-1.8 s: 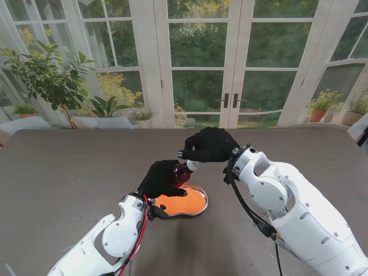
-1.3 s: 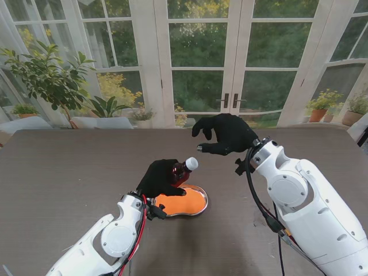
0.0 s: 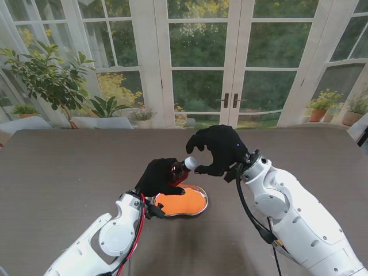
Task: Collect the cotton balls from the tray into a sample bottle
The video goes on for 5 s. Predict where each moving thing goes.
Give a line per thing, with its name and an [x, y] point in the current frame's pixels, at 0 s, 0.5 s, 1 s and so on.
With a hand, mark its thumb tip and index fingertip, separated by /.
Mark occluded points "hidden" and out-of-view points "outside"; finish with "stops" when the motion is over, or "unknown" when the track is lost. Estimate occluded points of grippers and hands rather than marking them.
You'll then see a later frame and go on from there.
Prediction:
right black-gloved robot hand: [196, 171]/[189, 151] [194, 168]/[191, 153] [193, 168]/[191, 154] [191, 168]/[193, 155] [184, 165]/[193, 157] [181, 160]/[194, 157] [182, 161]/[194, 156] [187, 163]/[189, 151] [193, 165]/[193, 153] [193, 167]/[192, 155] [195, 170]/[191, 155]

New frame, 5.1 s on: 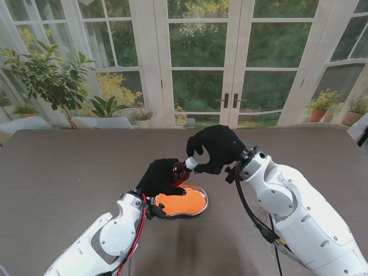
right black-gloved robot hand: [195, 170]/[190, 155] [196, 170]/[189, 155] [195, 171]/[189, 156] [194, 171]/[190, 156] [191, 170]/[191, 157] [189, 169]/[192, 157] [185, 168]/[194, 158] [182, 165]/[193, 156] [187, 163]/[190, 150] [199, 169]/[190, 149] [196, 171]/[189, 154]

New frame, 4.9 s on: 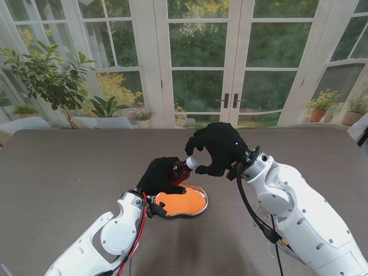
right black-gloved robot hand: [197, 171]/[189, 154] [196, 169]/[190, 154] [195, 169]/[191, 154] [194, 170]/[193, 155] [190, 170]/[194, 158] [183, 167]/[195, 158] [180, 165]/[195, 158] [186, 167]/[188, 150] [189, 168]/[189, 151] [190, 168]/[191, 153] [196, 170]/[191, 154]

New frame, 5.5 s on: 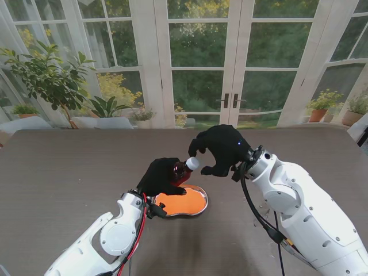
right black-gloved robot hand: [202, 171]/[192, 155] [199, 171]/[188, 155] [196, 171]/[187, 156] [194, 171]/[189, 156] [191, 170]/[191, 157] [186, 167]/[194, 157] [181, 161]/[195, 156] [189, 166]/[187, 151] [198, 169]/[189, 152] [196, 171]/[190, 156] [192, 169]/[192, 157]

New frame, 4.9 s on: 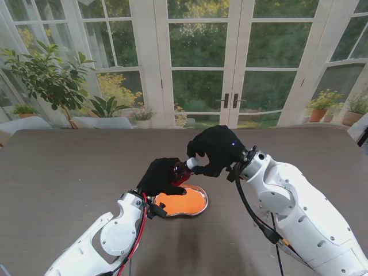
right black-gloved robot hand: [193, 170]/[191, 157] [184, 163]/[195, 157] [188, 165]/[192, 154] [193, 168]/[189, 152] [195, 170]/[189, 154] [193, 170]/[191, 157] [187, 169]/[194, 158] [181, 165]/[196, 158] [188, 167]/[186, 151] [197, 171]/[190, 155] [194, 173]/[191, 157]

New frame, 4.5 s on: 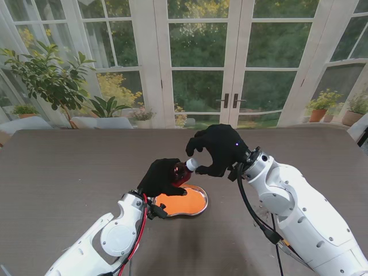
right black-gloved robot hand: [197, 171]/[190, 155] [194, 173]/[191, 157] [190, 172]/[194, 159] [186, 170]/[196, 160] [181, 167]/[197, 159] [187, 173]/[187, 154] [188, 172]/[187, 155] [197, 173]/[189, 156] [200, 173]/[188, 157] [196, 173]/[187, 158] [193, 174]/[186, 160]

